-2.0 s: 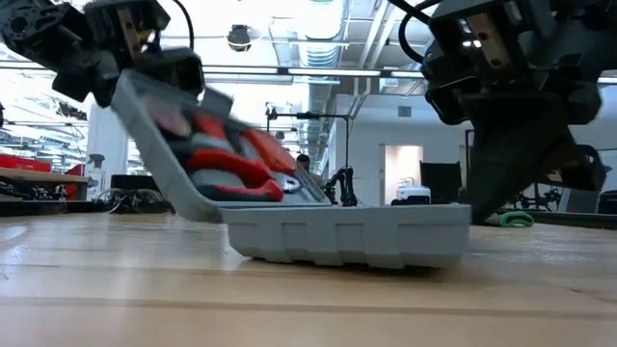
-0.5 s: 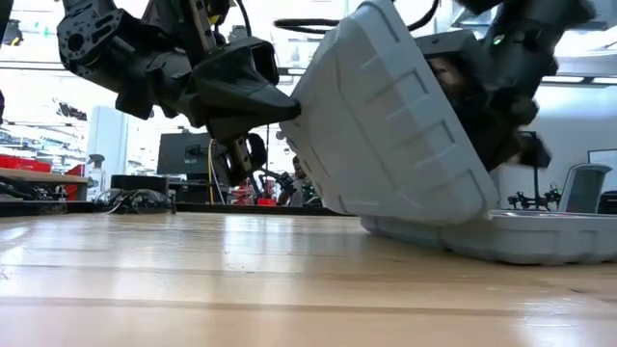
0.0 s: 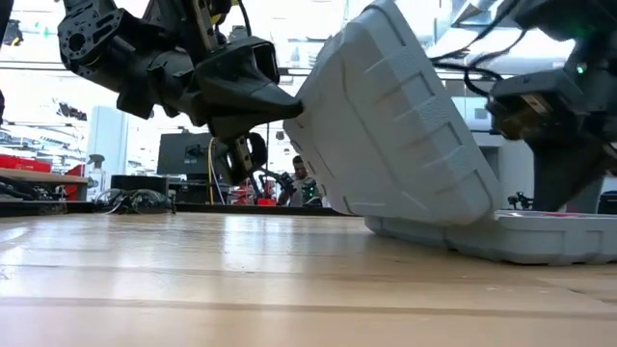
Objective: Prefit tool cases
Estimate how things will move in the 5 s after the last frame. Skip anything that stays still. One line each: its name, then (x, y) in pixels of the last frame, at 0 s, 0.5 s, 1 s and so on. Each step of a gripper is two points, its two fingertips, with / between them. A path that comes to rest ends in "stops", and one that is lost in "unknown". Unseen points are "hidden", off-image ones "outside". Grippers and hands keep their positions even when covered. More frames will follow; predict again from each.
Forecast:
gray plastic tool case: (443, 164) (470, 167) (493, 173) (496, 215) (483, 215) (418, 214) (359, 209) (347, 207) (350, 208) (354, 209) (342, 206)
left gripper: (303, 109)/(301, 104) (355, 127)/(353, 122) (394, 149)/(392, 144) (367, 176)/(366, 171) (295, 189)/(299, 185) (311, 196)/(315, 192) (304, 164)/(308, 161) (299, 155)/(303, 152) (289, 166)/(293, 163) (276, 180)/(281, 178) (245, 136)/(250, 131)
right gripper: (542, 214)/(536, 211) (527, 214)/(522, 211) (534, 215)/(528, 212) (540, 200)/(535, 197) (535, 194)/(530, 190) (538, 211)/(531, 206) (452, 148)/(444, 137) (425, 162)/(418, 155) (426, 175)/(420, 170) (429, 182)/(423, 178) (324, 72)/(322, 67)

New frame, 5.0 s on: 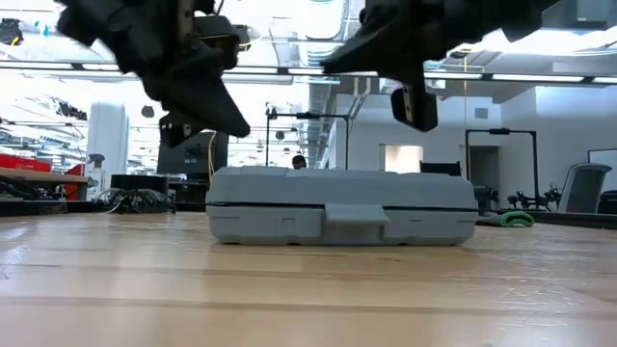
gray plastic tool case: (342, 206) (319, 206) stops
left gripper: (245, 136)/(250, 131) (250, 82)/(249, 77) (212, 41)/(210, 39) (174, 0)/(172, 0) (143, 20)/(141, 15) (132, 50)/(130, 45) (140, 59)/(138, 55) (145, 63)/(143, 59) (154, 72)/(152, 67) (163, 80)/(161, 75) (164, 81)/(162, 77)
right gripper: (324, 72)/(322, 67) (337, 158)/(335, 153) (359, 79)/(358, 77) (381, 0)/(381, 0) (424, 0)/(424, 0) (455, 0)/(455, 0) (473, 10)/(473, 9) (476, 51)/(476, 47) (469, 49)/(469, 43) (463, 46)/(463, 40) (462, 63)/(462, 58)

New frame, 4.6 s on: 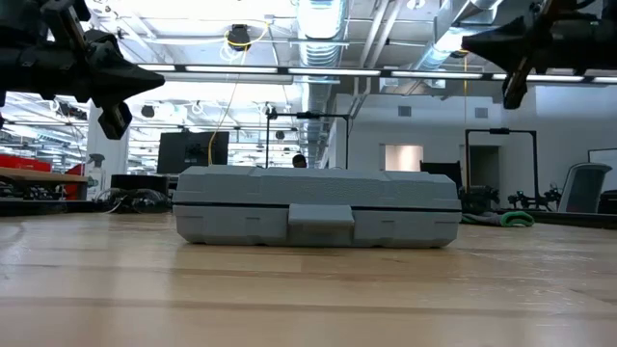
right gripper: (462, 45)/(462, 40) (462, 68)/(462, 62) (462, 90)/(462, 85) (464, 117)/(464, 112) (468, 135)/(468, 130) (470, 146)/(470, 141) stops

